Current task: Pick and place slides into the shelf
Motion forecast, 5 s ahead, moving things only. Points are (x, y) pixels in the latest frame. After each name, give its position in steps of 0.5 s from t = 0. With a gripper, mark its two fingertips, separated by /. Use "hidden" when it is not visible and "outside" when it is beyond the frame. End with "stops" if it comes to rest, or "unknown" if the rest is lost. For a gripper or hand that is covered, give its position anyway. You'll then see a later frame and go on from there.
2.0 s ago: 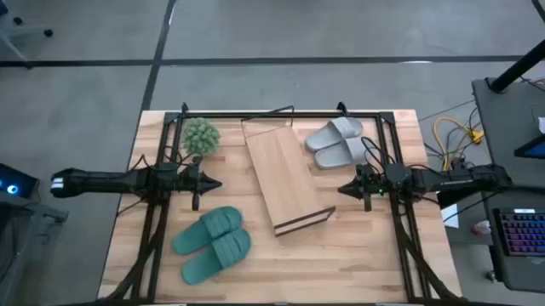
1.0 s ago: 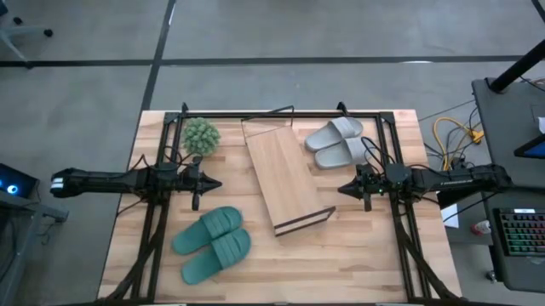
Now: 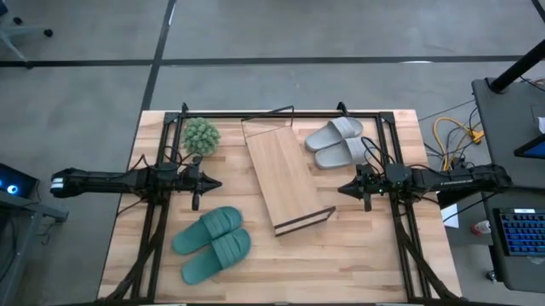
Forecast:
robot's left gripper: (221, 186)/(221, 186) (221, 186)/(221, 186) (221, 186)/(221, 186) (206, 154)/(206, 154) (193, 134)/(192, 137) (201, 128)/(200, 136) (223, 130)/(226, 136) (223, 132)/(223, 141) (217, 134)/(216, 143) (217, 137)/(216, 145) (224, 140)/(224, 148)
robot's right gripper: (337, 190)/(337, 190) (337, 190)/(337, 190) (337, 188)/(337, 188) (348, 154)/(348, 154) (363, 142)/(361, 139) (360, 141)/(360, 133) (357, 140)/(358, 133) (356, 136)/(358, 130) (341, 142)/(345, 136) (339, 143)/(345, 137) (336, 146)/(344, 140)

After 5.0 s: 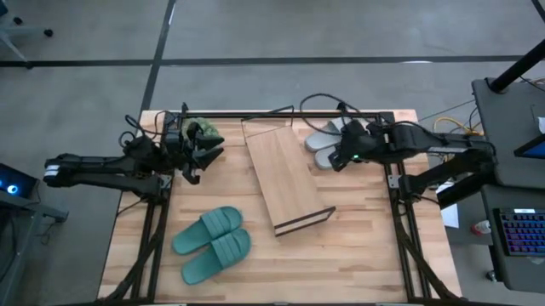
robot's left gripper: (224, 140)/(224, 148) (227, 142)/(227, 150) (228, 142)/(228, 150) (228, 143)/(228, 151) (229, 143)/(229, 151) (229, 143)/(229, 151) (229, 143)/(229, 151) (229, 143)/(229, 151) (229, 143)/(229, 151) (235, 149)/(234, 159) (254, 157)/(254, 169)
robot's right gripper: (336, 146)/(344, 140) (346, 147)/(355, 143) (344, 147)/(352, 142) (349, 150)/(356, 146) (344, 149)/(351, 145) (352, 154)/(358, 150) (354, 152)/(357, 151) (358, 153)/(358, 152) (356, 145)/(356, 145) (351, 142)/(351, 142) (346, 147)/(346, 147)

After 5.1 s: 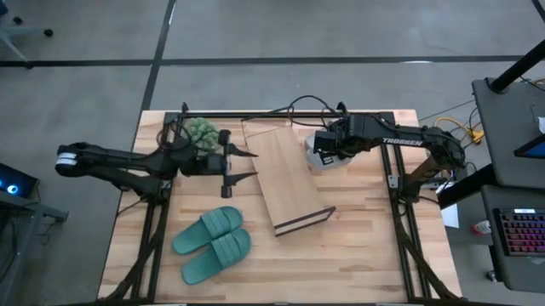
grey slide sandal: (334, 151) (327, 156) (316, 156) (305, 156) (293, 157) (289, 161) (287, 166) (288, 166) (288, 165) (284, 164) (280, 163)
robot's left gripper: (258, 158)/(258, 173) (278, 161)/(277, 179) (266, 148)/(268, 166) (255, 145)/(257, 163) (248, 145)/(249, 162) (240, 146)/(240, 160) (245, 146)/(244, 147) (255, 152)/(256, 150) stops
robot's right gripper: (345, 149)/(345, 149) (341, 154)/(341, 154) (331, 155)/(331, 155) (319, 152)/(319, 152) (304, 144)/(304, 144) (287, 143)/(287, 143) (286, 147)/(286, 147) (286, 149)/(286, 149) (284, 148)/(284, 148) (279, 145)/(279, 145) (274, 145)/(274, 145)

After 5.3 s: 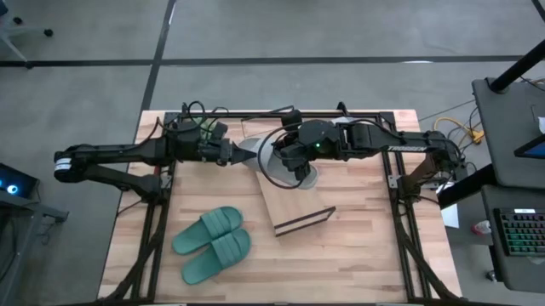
grey slide sandal: (278, 162) (277, 161) (277, 157) (275, 148) (272, 138) (274, 133) (275, 128) (272, 132) (270, 135) stops
robot's left gripper: (255, 156)/(256, 155) (255, 154)/(255, 154) (255, 150)/(255, 150) (255, 143)/(255, 143) (252, 127)/(252, 127) (266, 127)/(266, 127) (264, 134)/(264, 134) (265, 145)/(265, 145) (258, 145)/(258, 145) stops
robot's right gripper: (273, 144)/(273, 144) (273, 143)/(273, 143) (277, 136)/(276, 133) (297, 112)/(297, 108) (325, 92)/(328, 87) (333, 102)/(336, 99) stops

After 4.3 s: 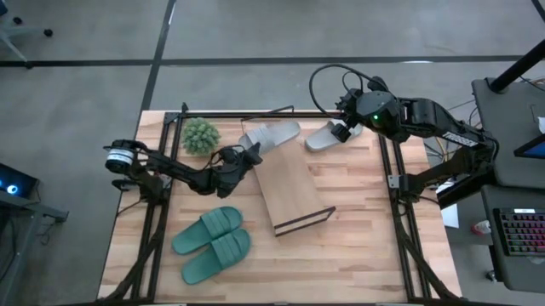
robot's left gripper: (258, 143)/(258, 143) (260, 140)/(260, 140) (258, 141)/(258, 141) (257, 141)/(257, 141) (257, 140)/(257, 140) (257, 140)/(257, 140) (256, 141)/(261, 140) (255, 137)/(261, 135) (253, 135)/(259, 133) (246, 130)/(253, 127) (261, 132)/(266, 132)

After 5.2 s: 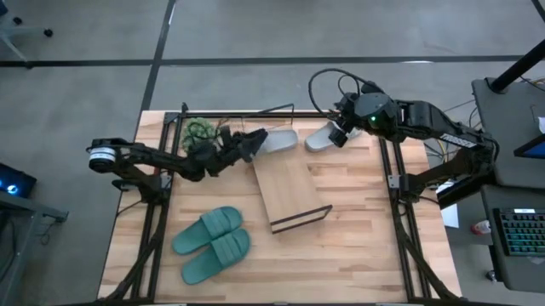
robot's left gripper: (263, 129)/(266, 132) (241, 115)/(241, 123) (236, 115)/(236, 121) (235, 119)/(234, 123) (234, 123)/(233, 126) (234, 124)/(234, 128) (235, 126)/(234, 130) (235, 126)/(234, 130) (235, 126)/(234, 130) (236, 127)/(235, 131) (239, 129)/(237, 133)
robot's right gripper: (330, 109)/(334, 105) (329, 110)/(332, 107) (330, 127)/(334, 124) (332, 127)/(335, 126) (330, 134)/(336, 132) (332, 132)/(338, 127) (334, 132)/(339, 127) (339, 132)/(343, 128) (344, 132)/(344, 132) (345, 127)/(345, 127) (345, 125)/(345, 125)

